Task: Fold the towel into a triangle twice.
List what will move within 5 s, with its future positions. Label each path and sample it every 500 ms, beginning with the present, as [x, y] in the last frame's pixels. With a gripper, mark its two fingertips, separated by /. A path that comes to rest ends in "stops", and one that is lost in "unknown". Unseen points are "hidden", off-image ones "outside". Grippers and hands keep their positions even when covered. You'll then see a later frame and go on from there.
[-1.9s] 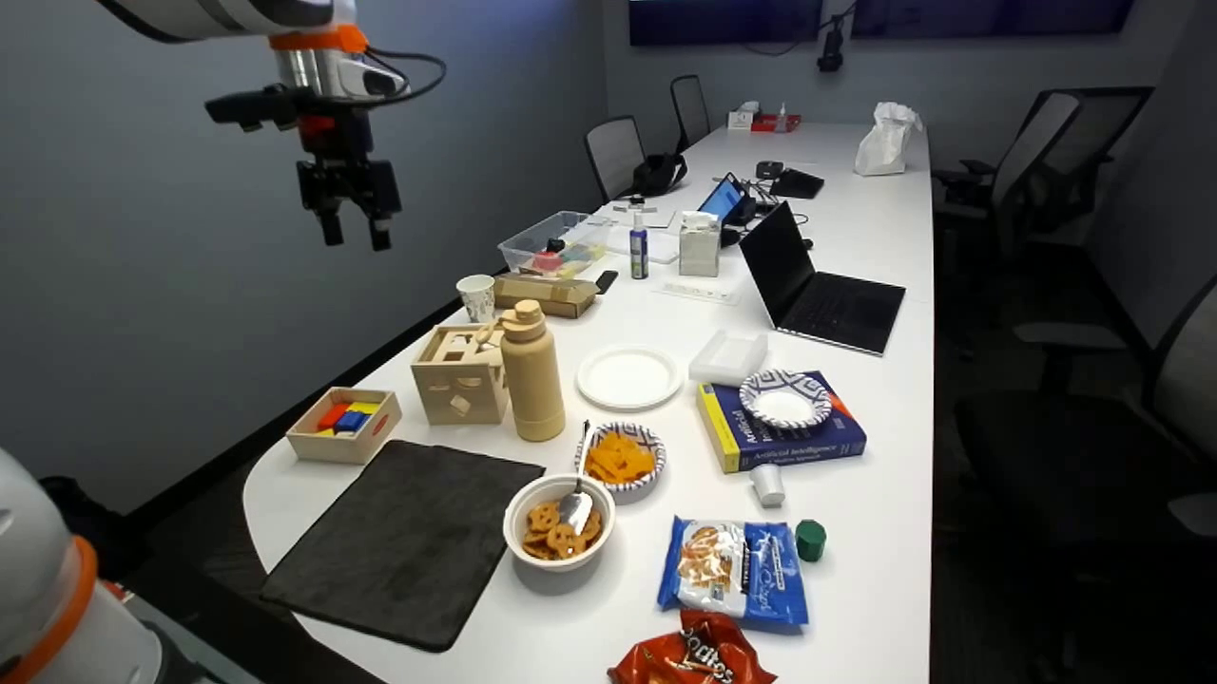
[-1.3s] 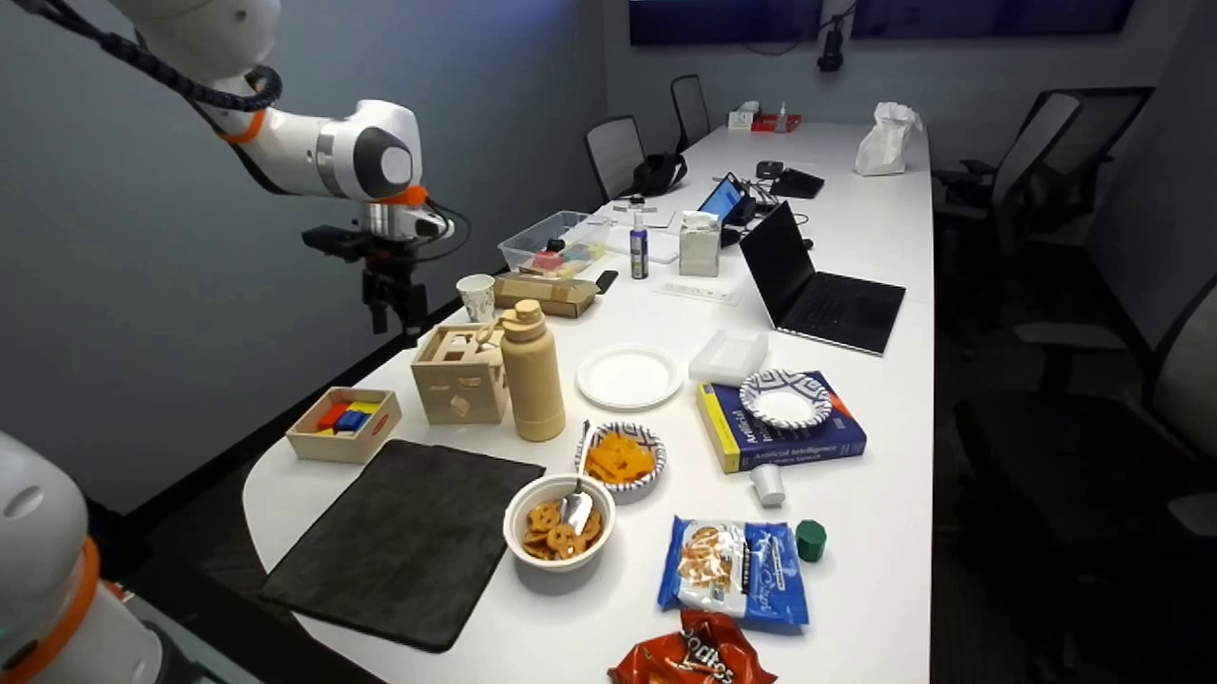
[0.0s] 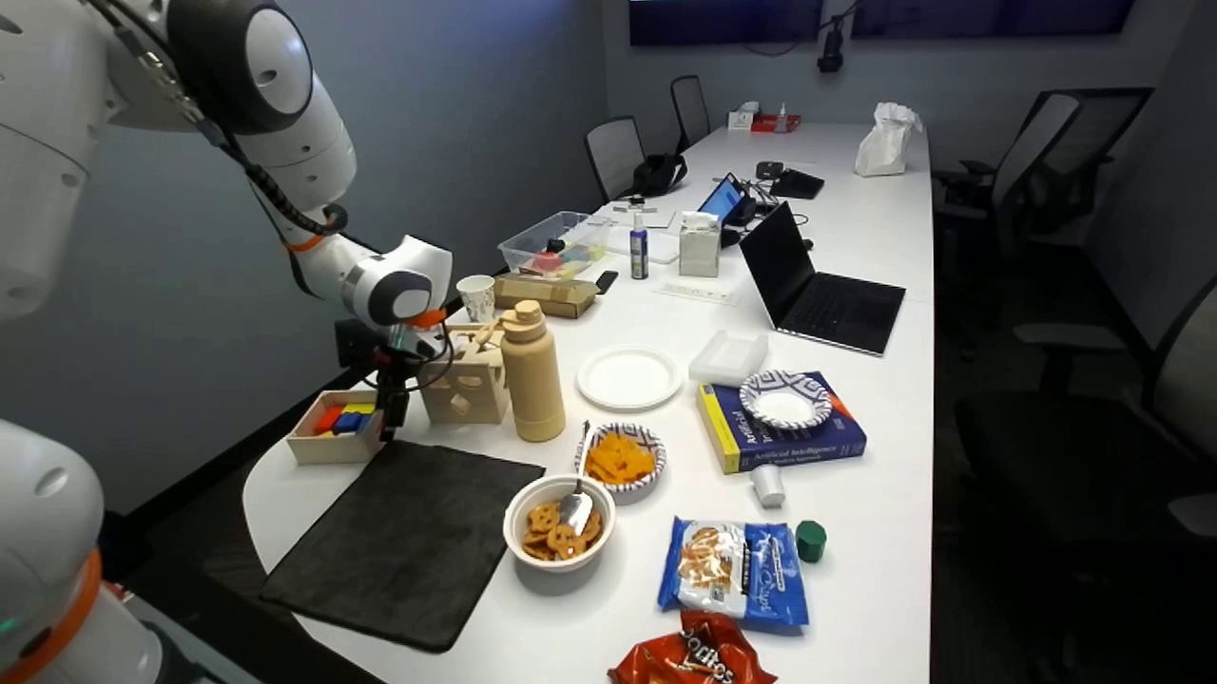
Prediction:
gripper: [388, 440]/[381, 414] [385, 432]/[385, 401] [366, 443]/[373, 412] [378, 435]/[389, 406] [386, 434]/[396, 409] [401, 438]/[406, 416] [417, 455]/[416, 434] [420, 458]/[417, 439] [412, 457]/[411, 450] [406, 457]/[406, 457] [404, 452]/[404, 452]

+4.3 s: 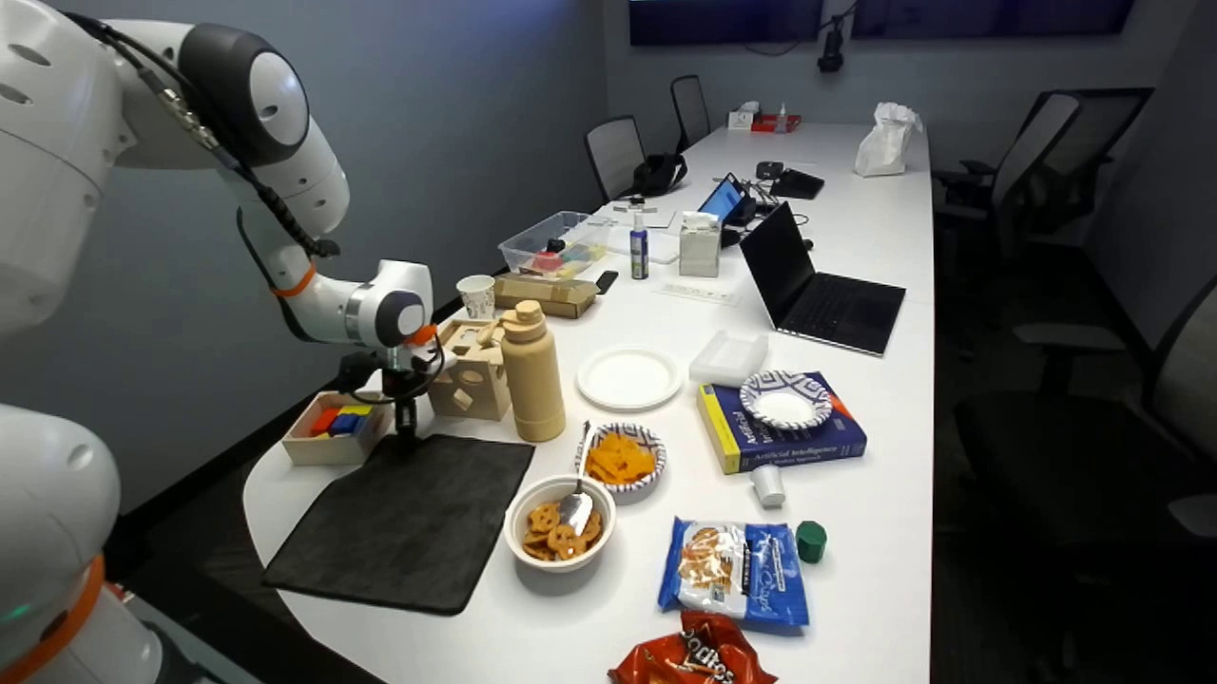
black towel: [403, 523] [403, 524] [405, 521] [409, 526] [412, 531] [414, 534] [416, 537] [415, 542] [415, 548] stops
gripper: [407, 457]/[407, 456] [405, 457]/[405, 457] [398, 440]/[398, 440] [413, 457]/[413, 457] [436, 467]/[436, 467] [420, 478]/[420, 478] [403, 502]/[403, 502] [409, 523]/[409, 523] [411, 543]/[411, 543] [426, 558]/[426, 558] [425, 568]/[425, 568]

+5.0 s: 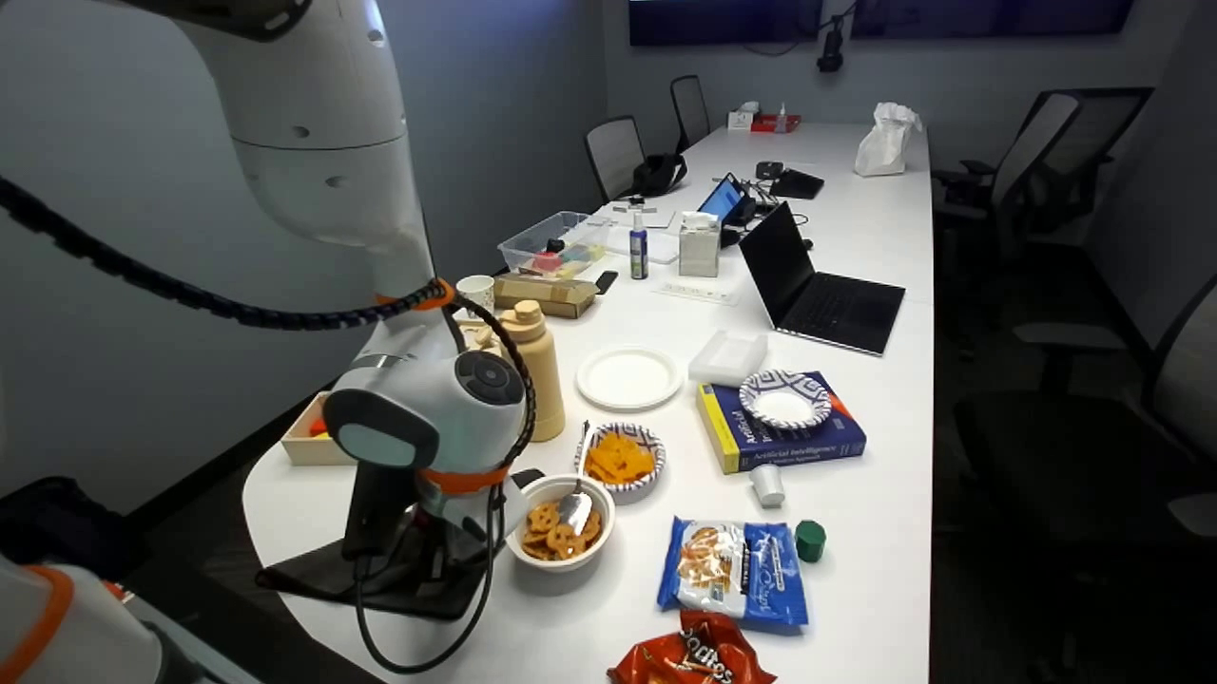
gripper: [425, 568]/[425, 568] [424, 576]/[424, 575] [425, 602]/[430, 578] [428, 618]/[443, 559] [396, 565]/[409, 510] [388, 542]/[407, 494] [392, 552]/[416, 508] [394, 566]/[419, 526] [398, 572]/[424, 535] [405, 573]/[429, 541] [408, 571]/[415, 562]

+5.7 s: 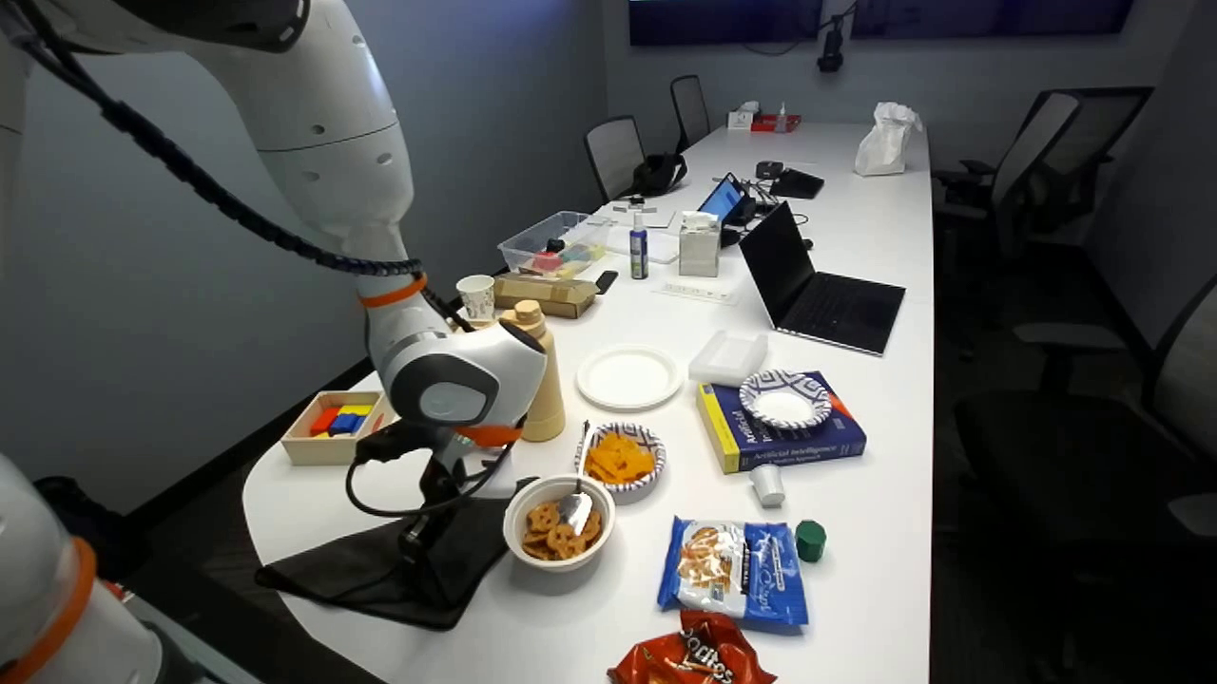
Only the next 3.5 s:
black towel: [409, 560] [408, 562] [406, 563] [405, 565] [402, 572] [400, 577] stops
gripper: [408, 572]/[409, 571] [394, 577]/[395, 575] [383, 588]/[384, 587] [383, 601]/[384, 600] [385, 613]/[386, 612] [364, 639]/[390, 624] [351, 646]/[407, 618] [370, 603]/[422, 568]

